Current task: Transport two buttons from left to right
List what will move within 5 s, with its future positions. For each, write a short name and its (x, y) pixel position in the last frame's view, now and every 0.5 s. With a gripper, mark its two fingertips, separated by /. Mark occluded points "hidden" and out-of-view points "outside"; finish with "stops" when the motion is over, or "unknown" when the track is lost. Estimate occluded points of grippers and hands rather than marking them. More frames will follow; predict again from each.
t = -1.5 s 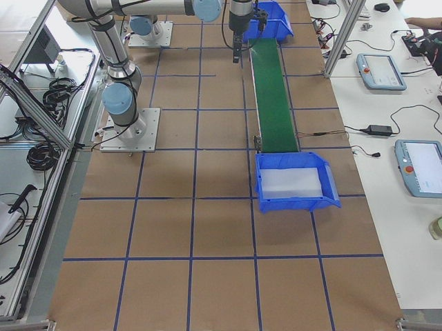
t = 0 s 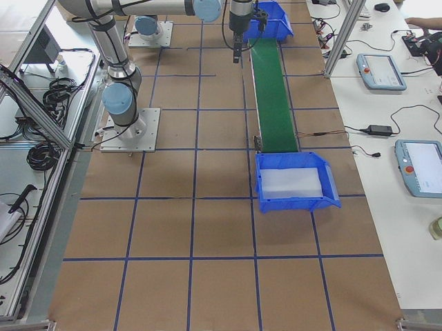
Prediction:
robot's left gripper: outside (266, 2)/(269, 10) (269, 10)/(271, 17) (270, 16)/(271, 22) (270, 20)/(271, 25) (271, 21)/(271, 26) (271, 19)/(272, 25) (272, 21)/(272, 26) (271, 22)/(272, 27) (272, 21)/(273, 24) (270, 7)/(271, 9)

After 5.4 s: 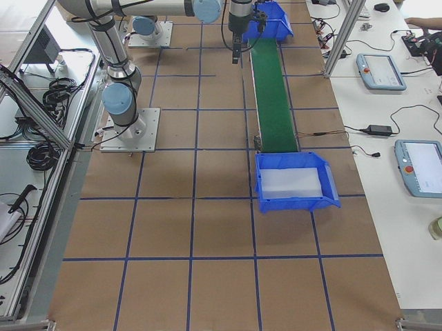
red push button: hidden hidden hidden (269, 42) (269, 48) (269, 49) (270, 51) (270, 53) (271, 55) (271, 57) (271, 58)
robot's left gripper: outside (268, 10)/(269, 13) (271, 30)/(272, 33) (270, 38)/(271, 42) (273, 24)/(275, 33) outside/(280, 5) outside outside outside outside/(270, 1) outside/(269, 6)

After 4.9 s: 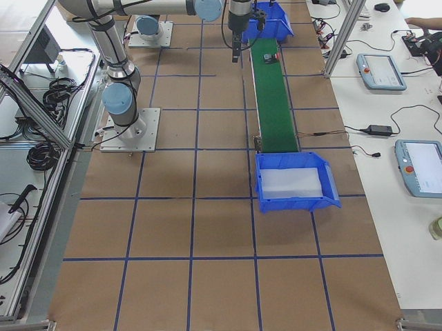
red push button: (271, 58) (271, 60) (271, 62) (272, 64) (272, 66) (273, 67) (273, 69) (273, 71) (274, 73) stops
robot's left gripper: outside/(270, 5) (258, 6)/(266, 12) (256, 10)/(263, 17) (253, 14)/(260, 21) (253, 16)/(259, 23) (254, 19)/(260, 25) (254, 23)/(257, 25) (256, 16)/(258, 19) (256, 2)/(259, 5) outside/(262, 2) (260, 11)/(263, 14)
robot's right gripper: (235, 49)/(235, 62) (235, 49)/(235, 62) (235, 49)/(235, 62) (234, 51)/(234, 64) (234, 51)/(234, 64) (233, 52)/(233, 65) (234, 52)/(234, 65) (237, 54)/(237, 67) (255, 61)/(256, 75) (267, 70)/(269, 83) (266, 72)/(270, 84)

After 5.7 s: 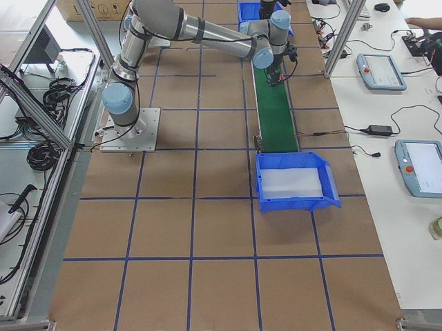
red push button: (275, 79) (275, 81) (276, 83) (277, 91) (278, 101) (280, 126) (281, 148) (285, 162) (289, 176) (289, 182) (289, 183)
robot's left gripper: (264, 30)/(266, 33) (266, 36)/(268, 39) (266, 39)/(269, 42) (265, 32)/(272, 40) (267, 16)/(274, 24) outside/(266, 0) outside outside outside outside outside
robot's right gripper: (269, 73)/(273, 85) (271, 75)/(275, 87) (272, 77)/(275, 87) (272, 83)/(274, 88) (275, 99)/(278, 105) (277, 125)/(281, 133) (277, 148)/(281, 157) (283, 164)/(287, 173) (286, 174)/(290, 183) (286, 180)/(290, 188) (285, 180)/(290, 189)

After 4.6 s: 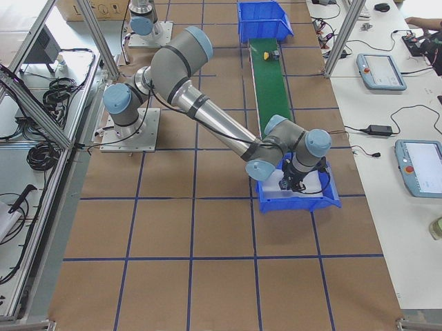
yellow push button: (271, 55) (272, 57) hidden hidden hidden hidden hidden hidden (274, 69) stops
robot's right gripper: (286, 180)/(290, 189) (285, 178)/(290, 190) (286, 172)/(295, 191) (288, 150)/(299, 169) (293, 104)/(308, 118) (291, 85)/(305, 97) (290, 76)/(301, 89) (287, 75)/(297, 89) (284, 70)/(293, 84) (279, 68)/(286, 81) (277, 68)/(282, 80)

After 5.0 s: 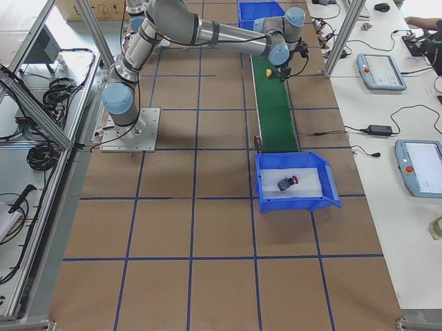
yellow push button: (275, 72) (275, 74) (275, 76) (277, 82) (280, 91) (283, 101) (288, 116) (293, 139) (299, 162) (303, 173) (307, 177)
robot's right gripper: (277, 68)/(282, 80) (277, 68)/(282, 80) (278, 68)/(283, 80) (279, 70)/(284, 81) (279, 77)/(282, 82) (285, 90)/(288, 96) (291, 116)/(296, 122) (291, 144)/(298, 151) (300, 161)/(307, 168) (309, 169)/(315, 176) (310, 172)/(317, 179)

